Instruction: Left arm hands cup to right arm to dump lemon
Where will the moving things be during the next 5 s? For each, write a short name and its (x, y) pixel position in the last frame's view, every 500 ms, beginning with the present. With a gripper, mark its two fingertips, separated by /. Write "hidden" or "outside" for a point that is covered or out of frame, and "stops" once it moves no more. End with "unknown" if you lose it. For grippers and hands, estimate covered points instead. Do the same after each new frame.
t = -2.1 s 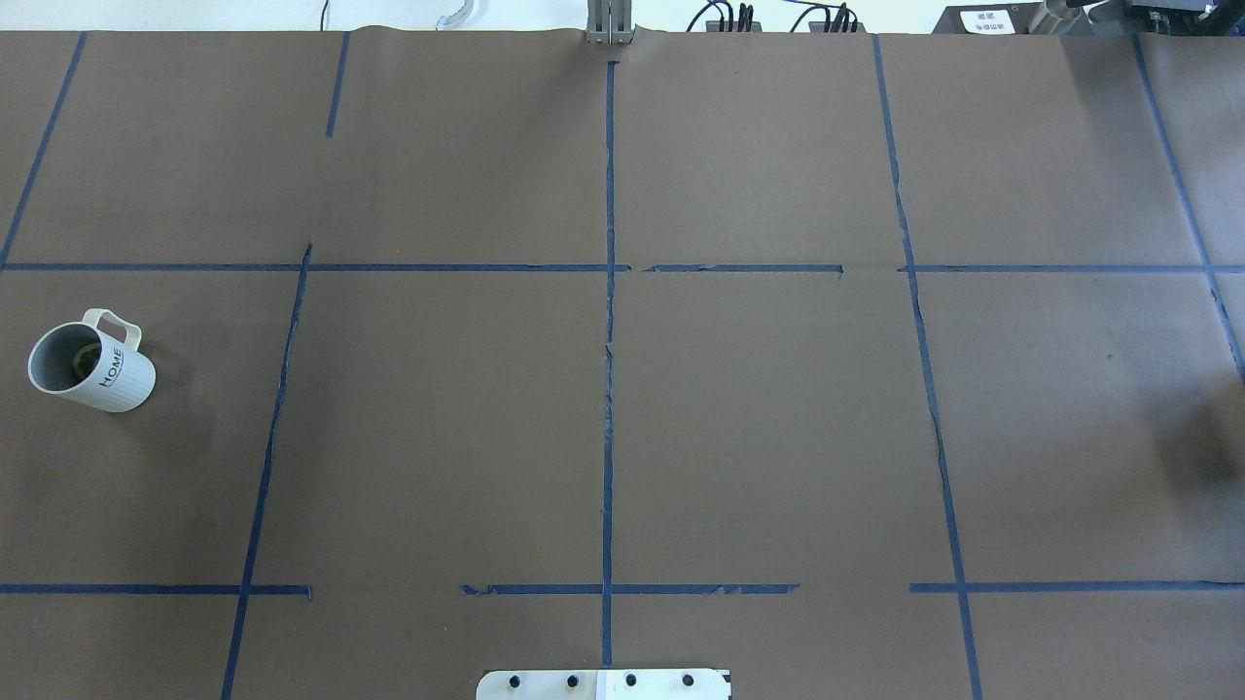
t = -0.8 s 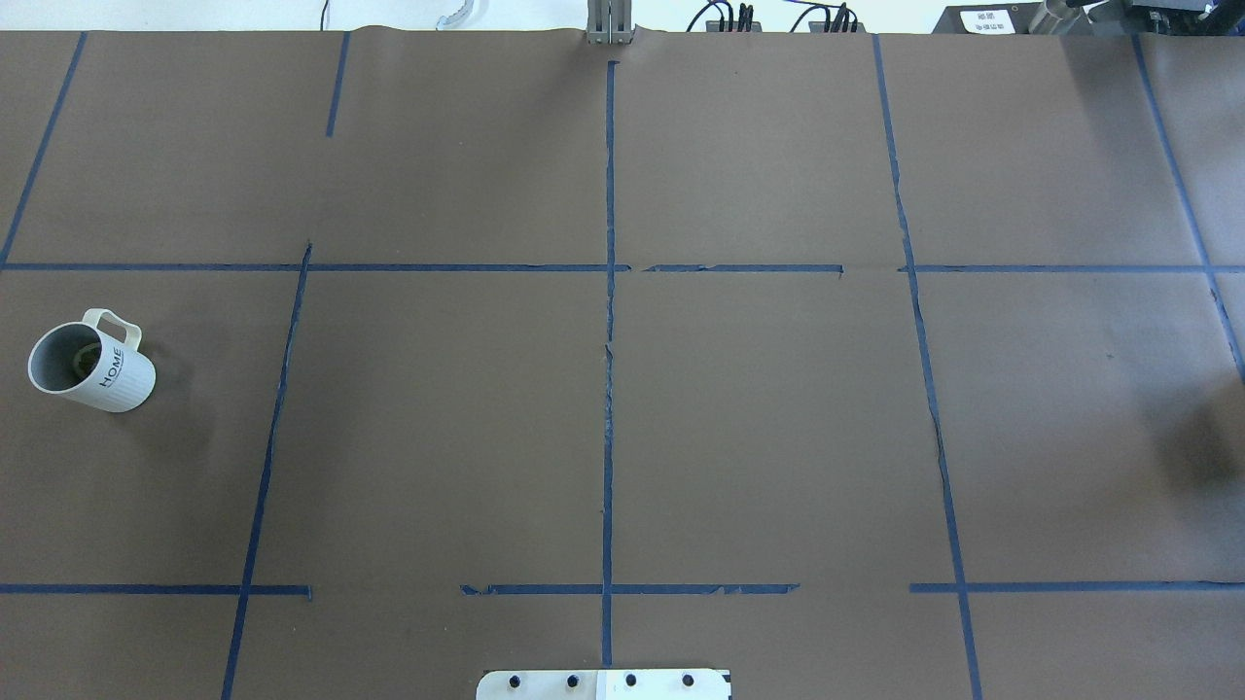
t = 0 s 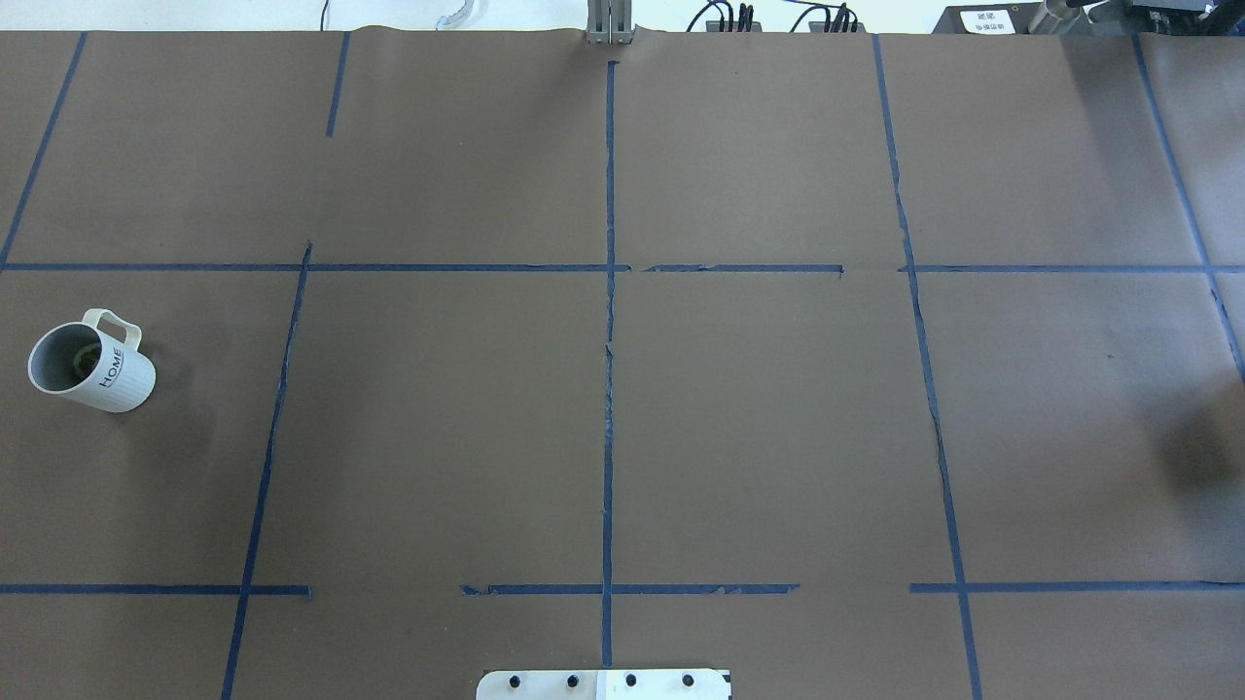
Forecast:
white mug: (93, 364) (93, 364) (93, 364) (93, 362) (92, 355) (182, 312) (288, 263) (393, 216) (470, 208) (513, 219) (546, 227)
lemon: (88, 362) (88, 362) (88, 362) (87, 360) (86, 353) (173, 310) (276, 262) (377, 216) (454, 208) (495, 221) (529, 229)
robot's left gripper: outside outside/(25, 336) outside/(62, 353) (22, 357)/(50, 358) (37, 349)/(40, 349) (73, 297)/(77, 296) (194, 240)/(197, 238) (343, 231)/(346, 229) (429, 226)/(431, 223) (472, 236)/(473, 233) (503, 248)/(504, 245)
robot's right gripper: outside outside outside outside outside outside (1106, 170)/(1156, 130) (910, 174)/(951, 123) (754, 223)/(797, 163) (620, 292)/(671, 228) (584, 319)/(635, 254)

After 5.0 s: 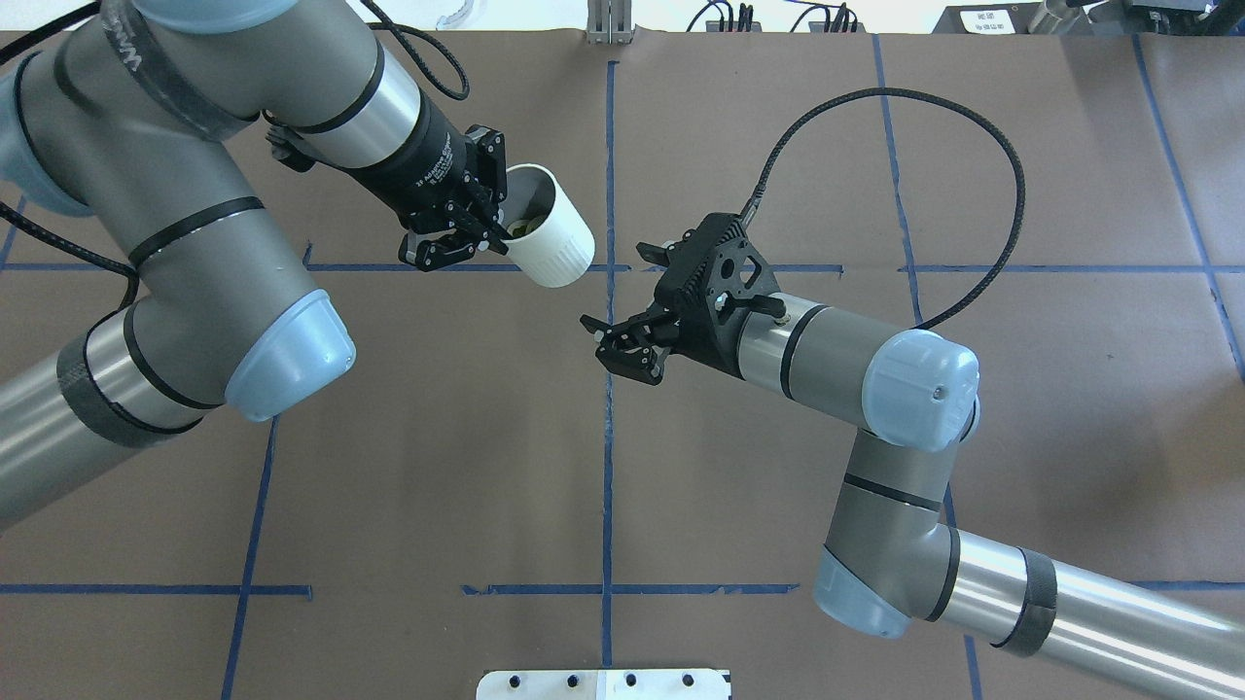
white mug: (545, 226) (575, 246) (605, 266) (609, 274) (601, 285) (609, 276) (647, 238) (794, 208) (965, 228) hidden hidden
lemon: (527, 227) (561, 249) (596, 270) (601, 279) (594, 293) (591, 297) hidden hidden hidden hidden hidden
robot's left gripper: (501, 247)/(503, 244) (538, 282)/(539, 279) (562, 296)/(564, 293) (572, 299)/(574, 295) (555, 312)/(574, 281) (459, 299)/(517, 219) (348, 328)/(424, 275) (232, 319)/(317, 305) (165, 318)/(249, 319) stops
robot's right gripper: (584, 319)/(636, 253) (578, 320)/(630, 254) (579, 320)/(630, 254) (577, 324)/(626, 260) (575, 336)/(619, 277) (580, 334)/(624, 275) (617, 290)/(664, 238) (758, 247)/(811, 211) (927, 256)/(980, 230) (1080, 277)/(1119, 263) (1243, 314)/outside

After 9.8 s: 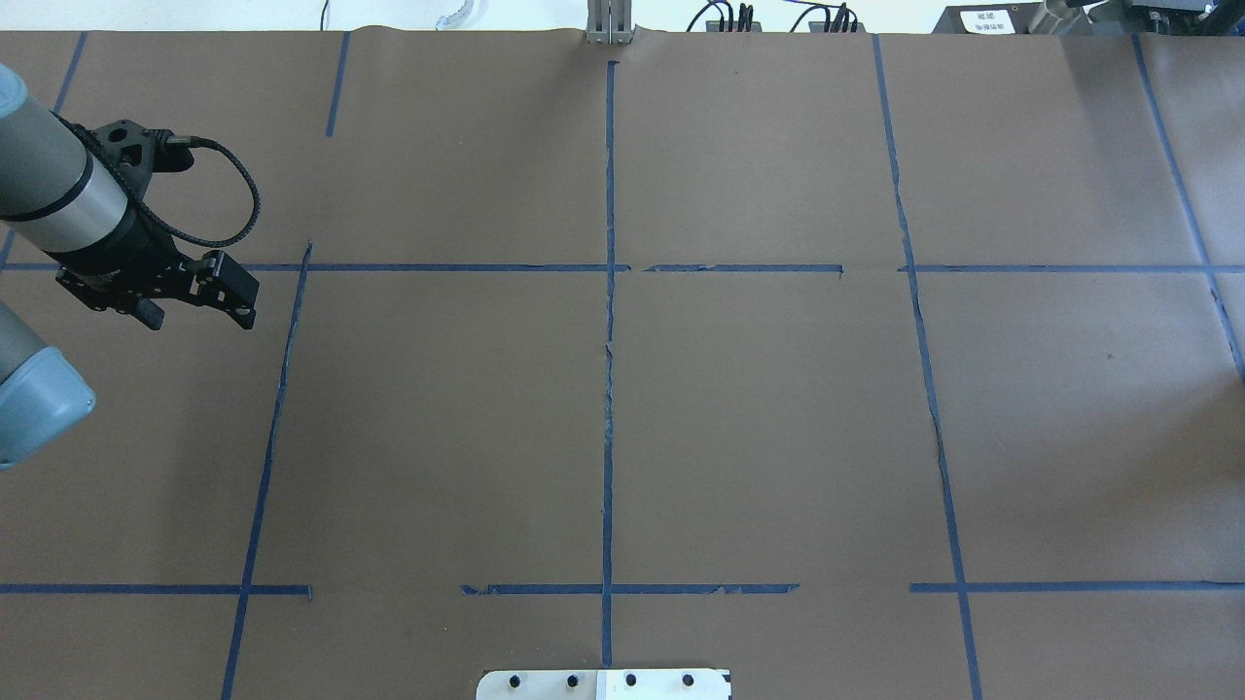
white mug: hidden hidden hidden (1173, 93) (1067, 120) (888, 150) (720, 188) (625, 227) (600, 241) (594, 252) (584, 260)
robot's left gripper: (164, 322)/(248, 321) (165, 323)/(249, 323) (165, 324)/(250, 323) (170, 321)/(254, 321) (202, 307)/(285, 308) (253, 308)/(335, 310) (293, 290)/(376, 284) (355, 274)/(439, 243) (425, 259)/(508, 215) (457, 264)/(539, 220) (467, 272)/(546, 231)
robot's right gripper: outside outside outside (1197, 87)/(1218, 120) (1026, 142)/(1077, 135) (857, 192)/(908, 162) (671, 233)/(726, 194) (591, 267)/(652, 232) (571, 279)/(633, 245) (577, 291)/(634, 249) (565, 299)/(622, 256)

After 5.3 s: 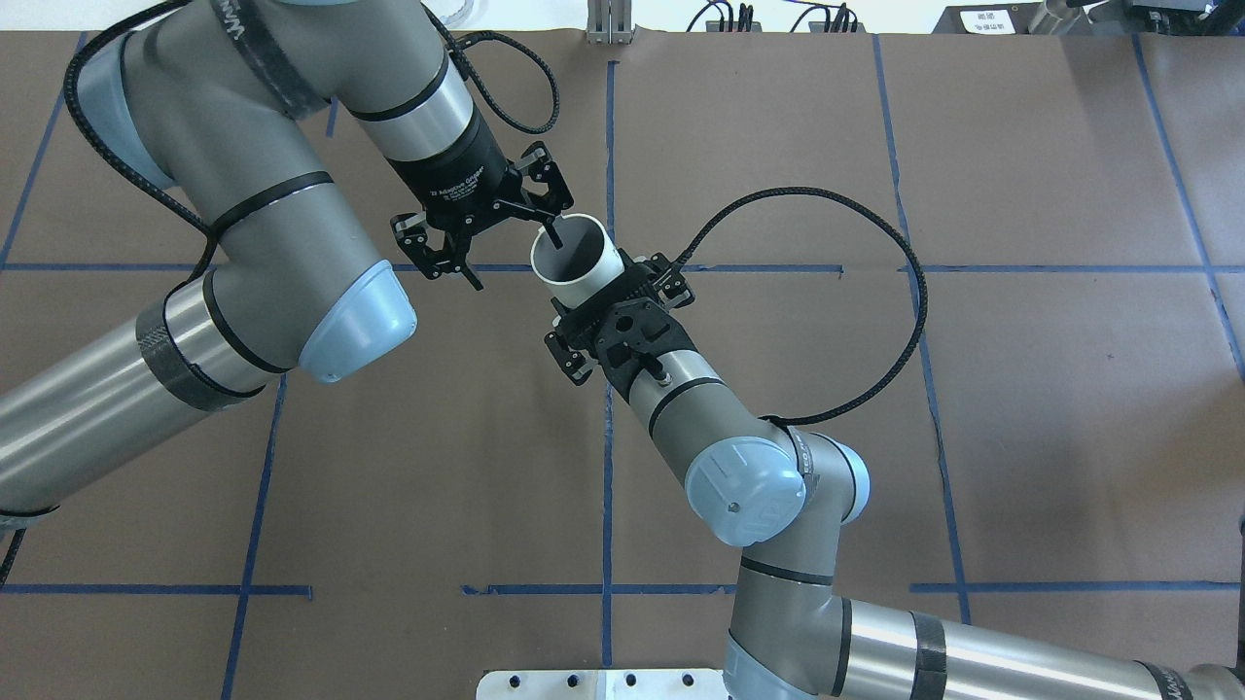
white mug: (578, 262) (573, 265) (572, 268) (573, 270) (574, 272) (574, 273) (563, 269) (507, 242) (452, 215) (387, 199) (273, 245)
robot's left gripper: (479, 282)/(554, 243) (504, 291)/(566, 257) (523, 296)/(555, 278) (528, 295)/(548, 284) (535, 291)/(540, 288) (534, 291)/(539, 288) (533, 291)/(537, 289) (530, 284)/(534, 282) (477, 220)/(480, 218) (335, 192)/(339, 191) (188, 222)/(192, 221)
robot's right gripper: (558, 300)/(616, 258) (552, 303)/(610, 260) (550, 303)/(608, 260) (549, 303)/(607, 260) (546, 308)/(612, 261) (547, 313)/(614, 265) (546, 318)/(613, 270) (545, 320)/(612, 272) (542, 321)/(609, 274) (546, 309)/(616, 263) (563, 282)/(633, 240)

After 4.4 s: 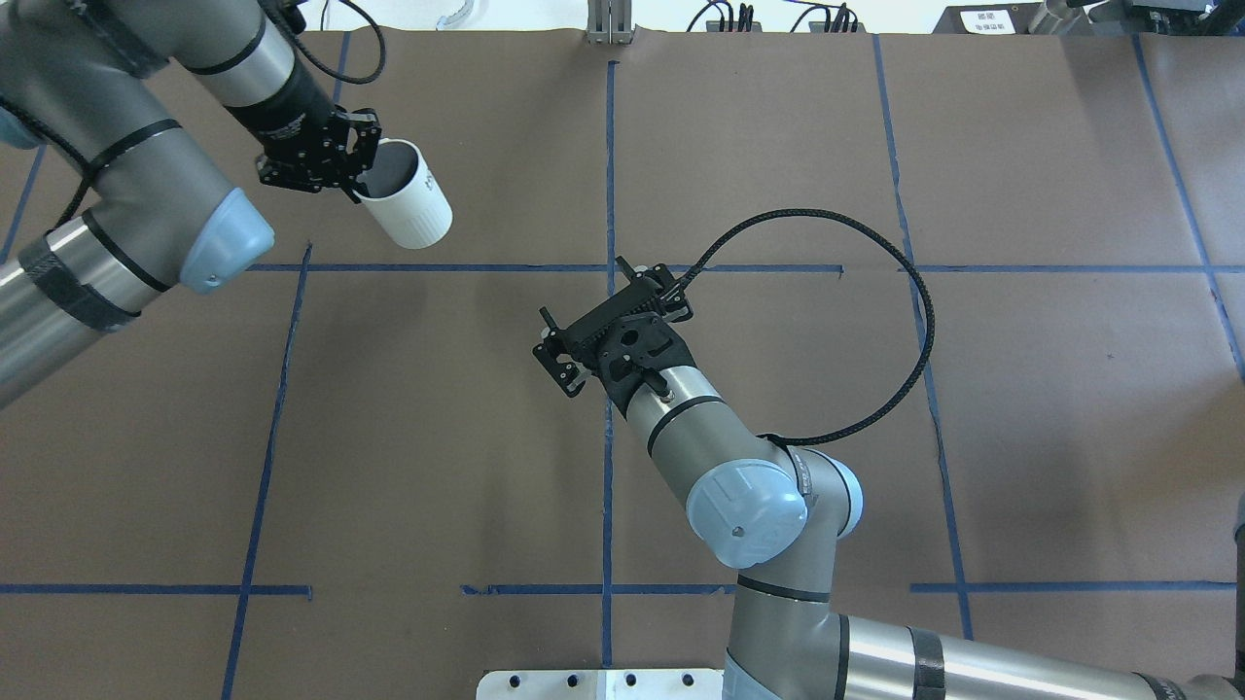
white mug: (405, 193) (290, 238) (176, 283) (112, 314) (95, 343) (103, 360) stops
robot's left gripper: (359, 196)/(363, 195) (209, 209)/(212, 209) (100, 278)/(104, 277) (51, 320)/(55, 319) (42, 342)/(46, 342) (54, 356)/(58, 356) (59, 361)/(66, 361) (44, 359)/(80, 359) outside/(17, 342) outside outside
robot's right gripper: (546, 310)/(615, 264) (559, 288)/(629, 245) (591, 250)/(663, 210) (692, 207)/(766, 172) (755, 184)/(829, 153) (760, 183)/(834, 151) (760, 182)/(834, 151) (761, 182)/(835, 150) (780, 172)/(855, 143) (838, 161)/(910, 130) (992, 162)/(1060, 127)

